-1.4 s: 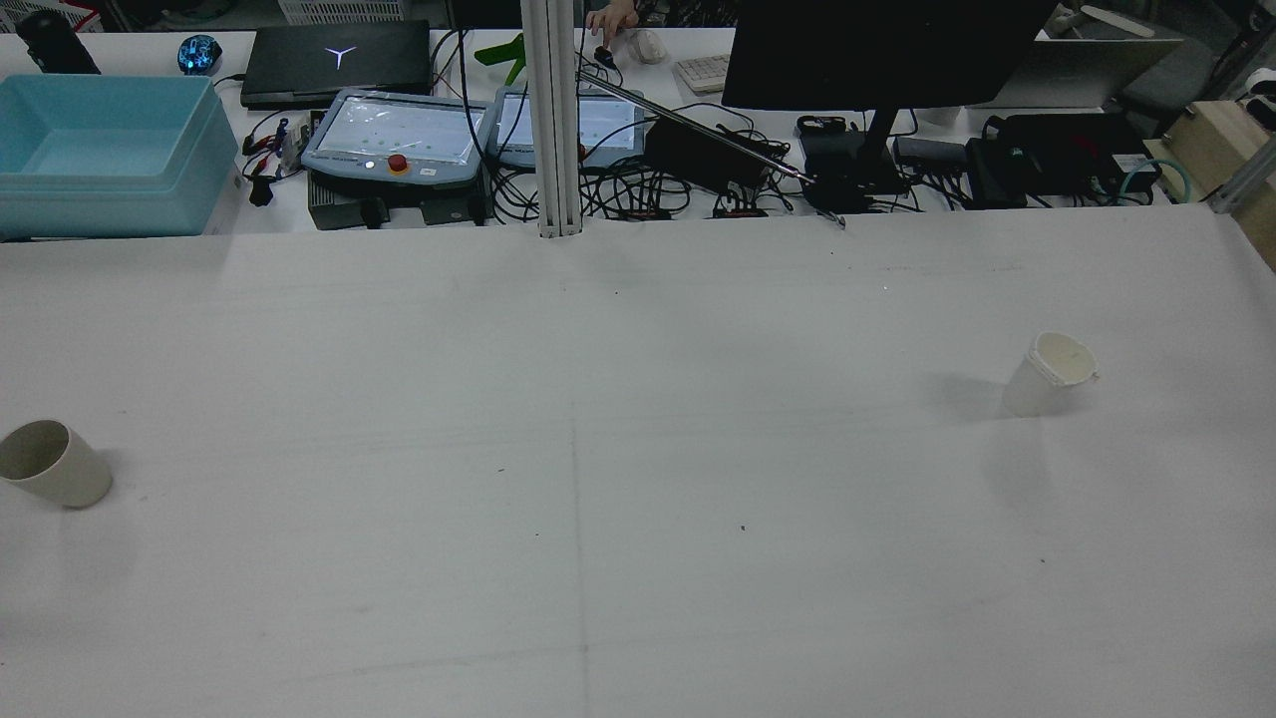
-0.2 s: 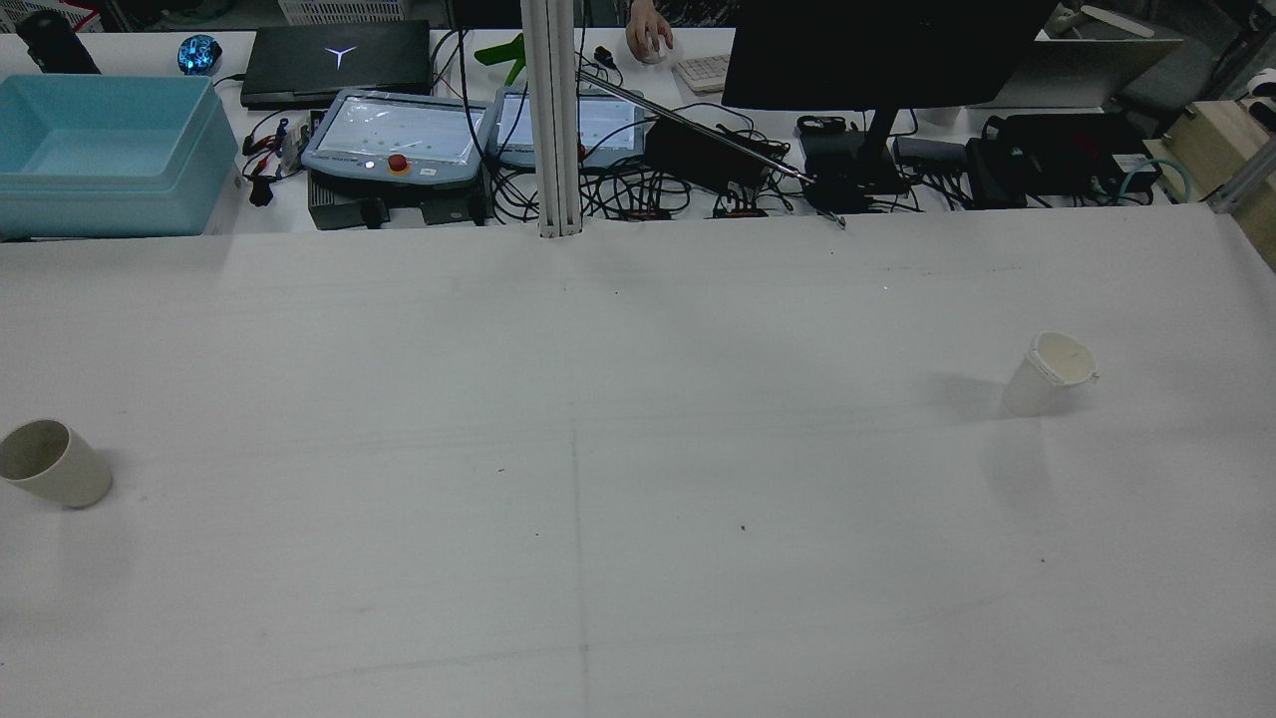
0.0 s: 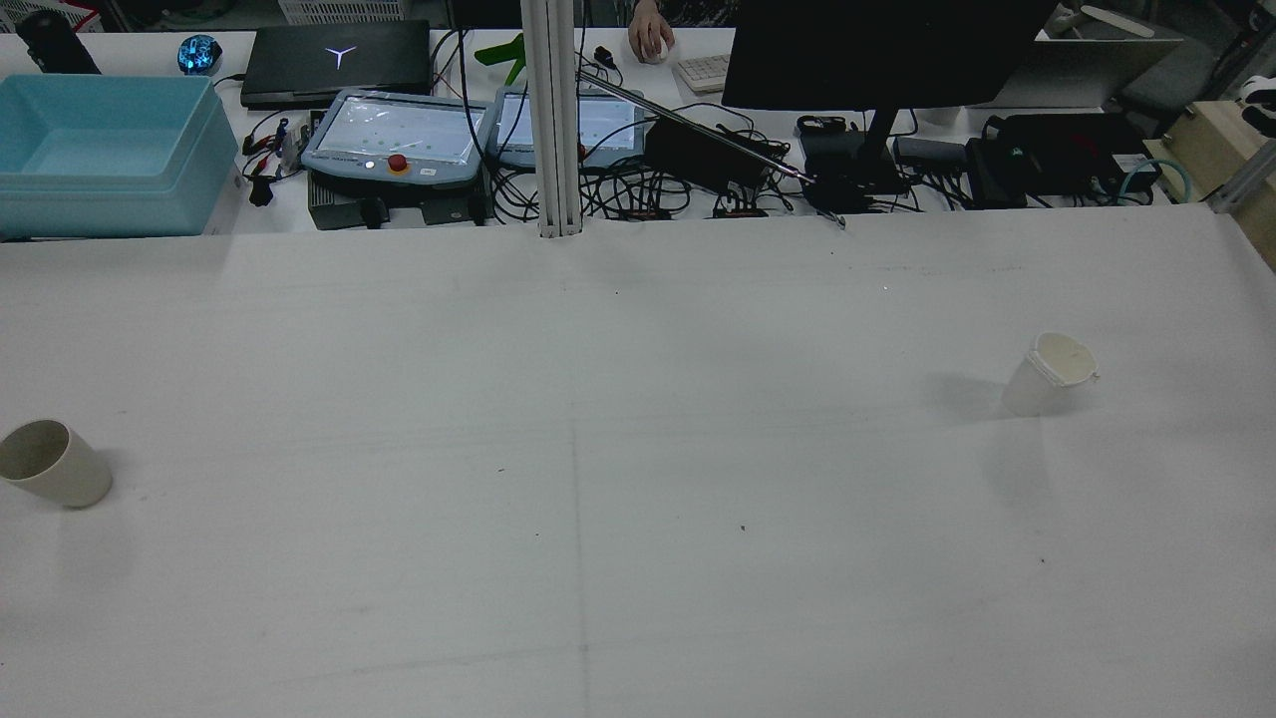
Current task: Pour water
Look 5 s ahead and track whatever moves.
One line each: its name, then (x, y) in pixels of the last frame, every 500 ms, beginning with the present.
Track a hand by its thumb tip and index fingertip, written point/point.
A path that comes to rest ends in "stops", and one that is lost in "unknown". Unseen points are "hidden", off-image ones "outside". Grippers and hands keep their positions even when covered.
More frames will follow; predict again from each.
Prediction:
right robot hand: outside outside outside (1241, 301)/(1203, 255) (1232, 310)/(1192, 263) (1223, 320)/(1180, 272) (1221, 326)/(1178, 278) (1225, 329)/(1181, 281) (1227, 331)/(1183, 283) (1232, 337)/(1186, 288) (1234, 341)/(1188, 291)

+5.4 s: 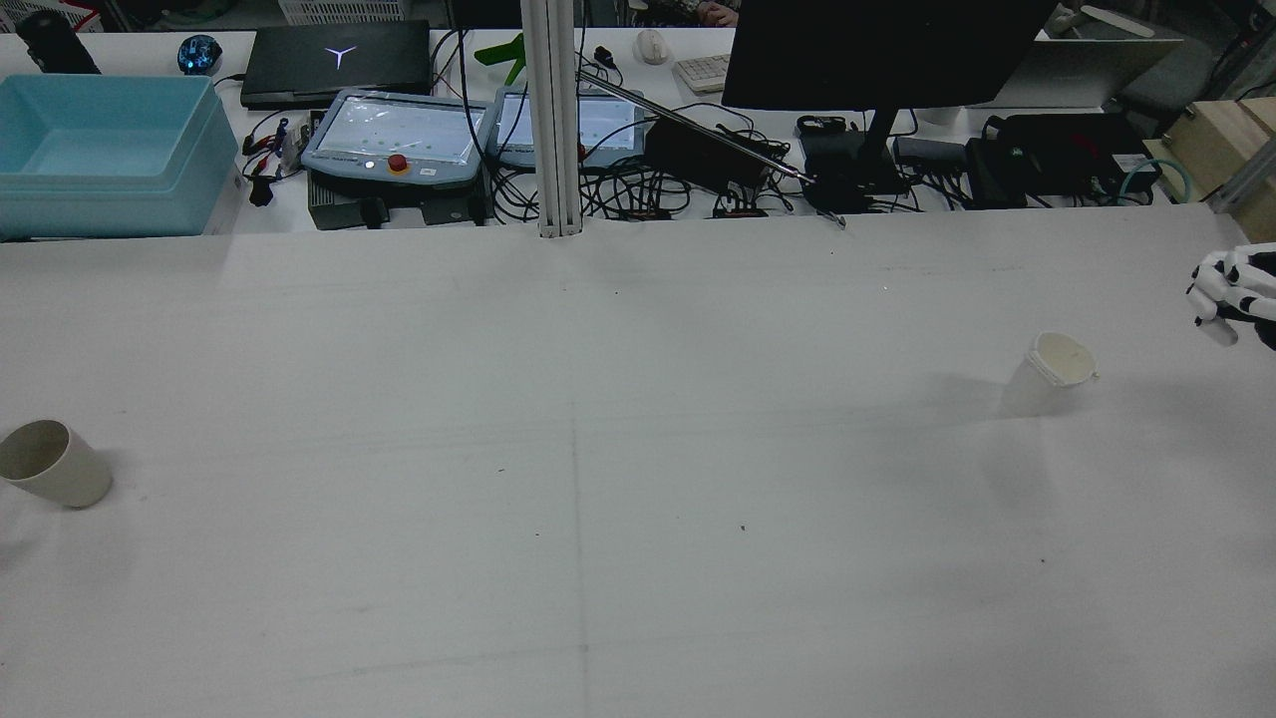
left robot hand: outside (2, 514)/(24, 389) (31, 506)/(65, 387) (55, 497)/(87, 377) (66, 494)/(98, 373) (81, 484)/(112, 376) (89, 496)/(119, 390) (86, 509)/(121, 407) (86, 511)/(123, 414) (92, 500)/(127, 403) (97, 475)/(129, 376)
right robot hand: (1234, 341)/(1188, 291) (1234, 341)/(1188, 291) (1236, 343)/(1188, 291) (1240, 347)/(1192, 293) (1240, 347)/(1192, 293) (1240, 347)/(1192, 293) (1242, 346)/(1194, 292) (1243, 344)/(1197, 290) (1243, 341)/(1198, 288) (1245, 338)/(1202, 285) (1257, 330)/(1217, 280)

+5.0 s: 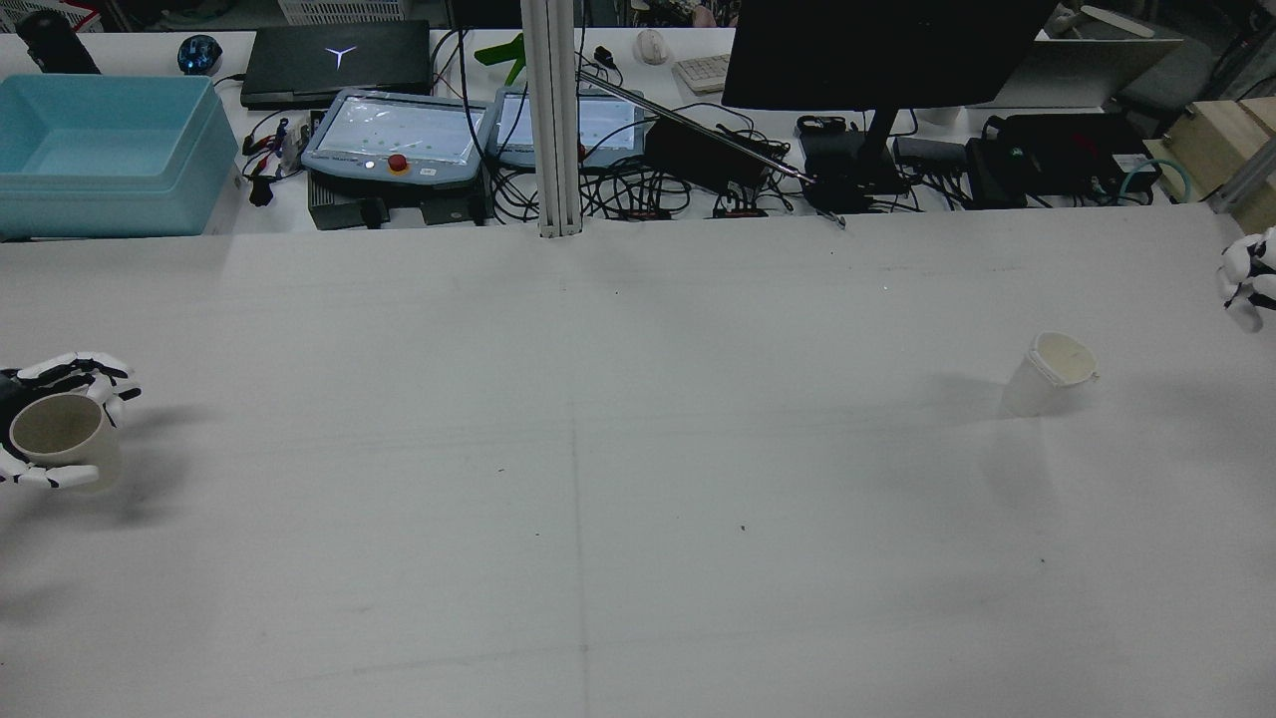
beige cup: (66, 443) (83, 402) (84, 384) (81, 378) (79, 373) (77, 365) (74, 361) (121, 355) (237, 349) (330, 362) (346, 370)
white paper cup: (1049, 375) (1049, 375) (1049, 375) (1049, 375) (1049, 375) (1038, 370) (1014, 361) (977, 288) (899, 128) (798, 25) (822, 64)
left robot hand: (98, 473)/(130, 373) (116, 432)/(147, 329) (120, 413)/(151, 305) (120, 403)/(153, 296) (121, 395)/(155, 289) (119, 385)/(151, 282) (117, 381)/(147, 278) (164, 375)/(194, 274) (279, 368)/(308, 273) (370, 379)/(397, 292) (386, 387)/(411, 301)
right robot hand: (1258, 329)/(1218, 279) (1217, 329)/(1181, 293) (1228, 359)/(1174, 334) (1179, 389)/(1134, 335) (1121, 418)/(1088, 329) (1044, 415)/(1022, 329) (997, 401)/(972, 337) (960, 339)/(933, 273) (871, 192)/(847, 112) (769, 90)/(744, 13) (790, 133)/(775, 40)

